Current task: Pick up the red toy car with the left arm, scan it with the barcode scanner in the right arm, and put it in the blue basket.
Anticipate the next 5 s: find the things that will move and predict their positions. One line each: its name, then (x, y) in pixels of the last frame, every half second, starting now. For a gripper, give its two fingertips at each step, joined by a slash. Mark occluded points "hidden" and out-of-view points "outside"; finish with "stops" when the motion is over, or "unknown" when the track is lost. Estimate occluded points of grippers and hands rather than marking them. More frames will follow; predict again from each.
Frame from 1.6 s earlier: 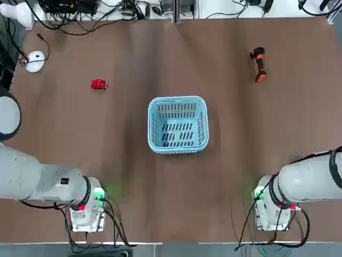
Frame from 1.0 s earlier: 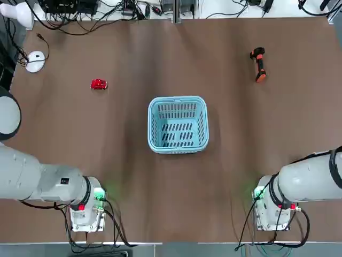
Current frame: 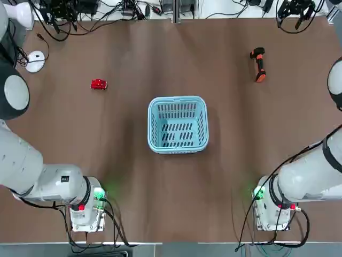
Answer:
red toy car: (99, 85) (99, 85) (99, 85) (99, 85) (99, 85) (99, 85) (99, 85) (100, 84) (107, 70) (125, 51) (147, 33)
black and orange barcode scanner: (259, 64) (259, 64) (259, 64) (259, 64) (259, 64) (259, 64) (258, 64) (257, 65) (253, 62) (245, 55) (235, 46)
left gripper: (58, 33)/(76, 30) (66, 51)/(81, 44) (75, 68)/(85, 58) (83, 86)/(90, 72) (87, 90)/(92, 76) (90, 93)/(95, 79) (92, 92)/(96, 80) (94, 88)/(96, 79) (101, 74)/(104, 66) (118, 56)/(121, 47) (139, 39)/(142, 29)
right gripper: (279, 27)/(297, 29) (271, 36)/(287, 38) (262, 46)/(278, 48) (254, 55)/(268, 57) (253, 59)/(266, 61) (254, 61)/(264, 62) (255, 61)/(262, 62) (254, 61)/(262, 62) (250, 59)/(257, 60) (241, 51)/(249, 51) (230, 42)/(239, 41)

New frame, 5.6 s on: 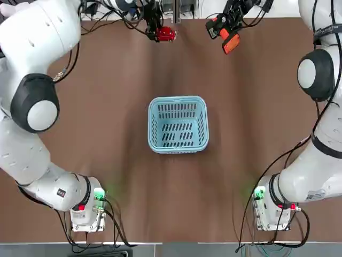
red toy car: (166, 34) (174, 41) (176, 42) (176, 41) (176, 41) (176, 45) (179, 63) (182, 82) (181, 103) (181, 118) (181, 126)
black and orange barcode scanner: (223, 34) (207, 30) (205, 33) (206, 36) (206, 39) (212, 44) (235, 37) (259, 30) (276, 24) (283, 23) (280, 32)
left gripper: (158, 41)/(161, 31) (166, 48)/(169, 38) (167, 49)/(170, 38) (167, 48)/(170, 37) (167, 48)/(170, 37) (168, 52)/(171, 41) (170, 69)/(174, 59) (173, 86)/(177, 78) (172, 108)/(177, 100) (172, 122)/(176, 114) (172, 130)/(176, 122)
right gripper: (219, 31)/(228, 29) (204, 27)/(212, 25) (201, 30)/(210, 28) (203, 33)/(211, 31) (203, 36)/(212, 34) (208, 40)/(217, 38) (232, 32)/(240, 31) (255, 25)/(264, 24) (272, 19)/(281, 19) (279, 18)/(287, 18) (276, 27)/(285, 28)

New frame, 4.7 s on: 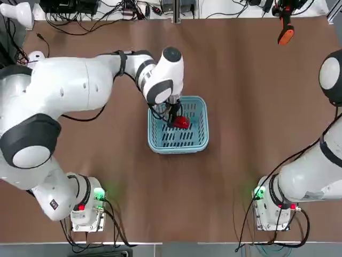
red toy car: (181, 123) (181, 129) (181, 130) (180, 130) (180, 135) stops
black and orange barcode scanner: (285, 24) (277, 38) (269, 55) (262, 61) (259, 63) stops
left gripper: (172, 127)/(176, 119) (173, 133)/(176, 125) (173, 133)/(176, 125) (173, 134)/(176, 126) (172, 136)/(177, 126) (163, 120)/(169, 108) (149, 92)/(155, 78) (134, 64)/(141, 48) (112, 40)/(124, 24) (93, 20)/(109, 5) outside
right gripper: (281, 18)/(290, 18) (274, 33)/(282, 34) (266, 51)/(273, 52) (258, 58)/(266, 59) (255, 60)/(263, 61) (254, 55)/(264, 56) (255, 46)/(266, 47) (255, 37)/(269, 39) (273, 18)/(290, 19) (290, 2)/(310, 2) outside

